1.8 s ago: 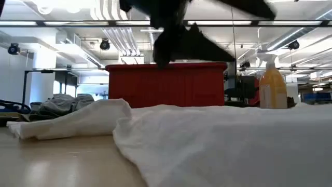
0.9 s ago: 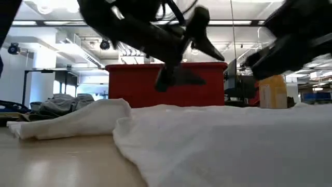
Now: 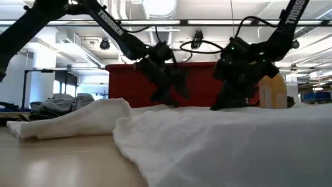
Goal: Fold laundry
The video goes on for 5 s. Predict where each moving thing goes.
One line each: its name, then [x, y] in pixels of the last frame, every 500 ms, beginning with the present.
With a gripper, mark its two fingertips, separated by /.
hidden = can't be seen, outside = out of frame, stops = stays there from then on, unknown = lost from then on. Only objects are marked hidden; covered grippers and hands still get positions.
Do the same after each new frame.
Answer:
red plastic bin: [167, 89] [167, 89] [167, 89] [167, 89] [167, 89] [167, 89] [167, 89] [167, 89] [168, 88] [169, 88] [174, 86]
left gripper: [178, 106]/[189, 99] [179, 99]/[191, 95] [174, 103]/[184, 100] [168, 109]/[176, 107] [162, 115]/[168, 114] [159, 115]/[164, 114] [157, 115]/[161, 114] [154, 115]/[158, 114] [154, 115]/[158, 114] [154, 115]/[158, 114] [161, 114]/[166, 112]
right gripper: [210, 110]/[229, 106] [216, 112]/[231, 111] [219, 113]/[231, 112] [222, 114]/[231, 113] [224, 114]/[231, 114] [251, 111]/[259, 111] [279, 108]/[286, 108] [306, 105]/[313, 104] [311, 99]/[318, 99] [316, 93]/[322, 93] [301, 82]/[304, 75]

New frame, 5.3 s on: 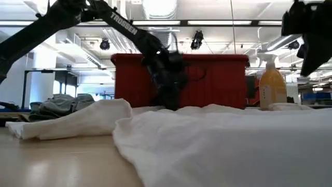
red plastic bin: [180, 85] [182, 86] [183, 87] [182, 87] [176, 88] [170, 89] stops
left gripper: [170, 112]/[176, 110] [150, 52]/[172, 48] [143, 23]/[172, 14] [142, 47]/[173, 40] [134, 67]/[164, 62] [132, 66]/[164, 58] [136, 57]/[175, 40] [118, 48]/[171, 20] [81, 50]/[143, 19] [55, 62]/[104, 41] [30, 74]/[65, 62]
right gripper: [302, 75]/[298, 56] [289, 63]/[307, 56] [246, 50]/[279, 55] [209, 57]/[244, 60] [191, 65]/[221, 64] [190, 60]/[221, 60] [240, 44]/[267, 47] [276, 32]/[299, 38] outside outside outside

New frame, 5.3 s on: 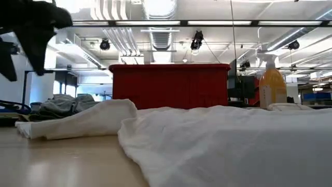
white shirt: [211, 137] [211, 137] [211, 137] [212, 137] [213, 136] [217, 133] [233, 137] [236, 139] [233, 140] stops
left gripper: [15, 81]/[41, 75] [30, 108]/[56, 102] [29, 123]/[56, 121] [48, 119]/[61, 123] [76, 104]/[84, 110] [120, 75]/[130, 82] [167, 81]/[176, 83] [162, 95]/[186, 99] [170, 58]/[190, 44] [117, 77]/[141, 59] [112, 116]/[133, 94]
right gripper: outside outside outside outside outside outside outside outside [306, 20]/[330, 30] [201, 49]/[236, 57] [197, 92]/[231, 87]

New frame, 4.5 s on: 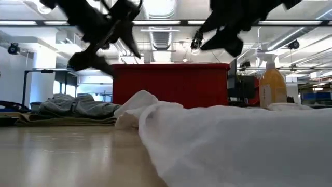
white shirt: [233, 140] [233, 140] [234, 140] [235, 140] [236, 138] [236, 138] [236, 139] [236, 141] [236, 141] [235, 141] [243, 139]
left gripper: [117, 77]/[141, 59] [112, 116]/[133, 94] [125, 113]/[147, 89] [137, 110]/[162, 84] [146, 97]/[171, 70] [160, 90]/[184, 64] [168, 88]/[192, 61] [158, 78]/[178, 52] [135, 107]/[154, 85] [136, 115]/[158, 99] [142, 118]/[163, 101]
right gripper: [201, 49]/[236, 57] [197, 92]/[231, 87] [199, 96]/[231, 92] [201, 100]/[232, 97] [203, 102]/[232, 99] [208, 89]/[237, 88] [213, 71]/[240, 72] [205, 76]/[230, 74] [186, 97]/[218, 101] [200, 104]/[216, 106] [210, 89]/[218, 91]

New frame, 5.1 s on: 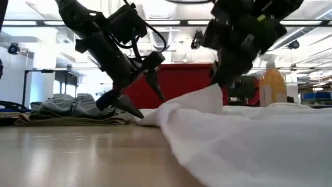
white shirt: [245, 139] [245, 140] [245, 141] [245, 141] [245, 141] [243, 142] [241, 142] [235, 143] stops
left gripper: [143, 118]/[164, 101] [159, 106]/[178, 90] [156, 111]/[175, 95] [153, 115]/[173, 99] [151, 118]/[171, 103] [151, 118]/[170, 104] [149, 118]/[166, 105] [145, 116]/[163, 103] [129, 54]/[171, 36] outside outside
right gripper: [212, 85]/[219, 87] [189, 97]/[208, 95] [180, 97]/[197, 94] [172, 97]/[187, 93] [167, 99]/[180, 94] [170, 105]/[178, 102] [177, 85]/[195, 83] [244, 38]/[269, 50] outside outside outside

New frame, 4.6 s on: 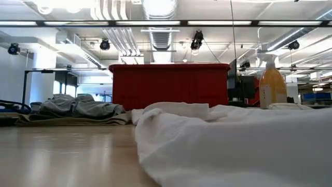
white shirt: [233, 143] [233, 143] [233, 142] [234, 142] [242, 86] [223, 75] [218, 70] [222, 69] [219, 73] [213, 81] [207, 88]
right gripper: outside outside [259, 66]/[295, 70] [269, 94]/[302, 106] outside outside outside outside outside outside [226, 36]/[237, 37]

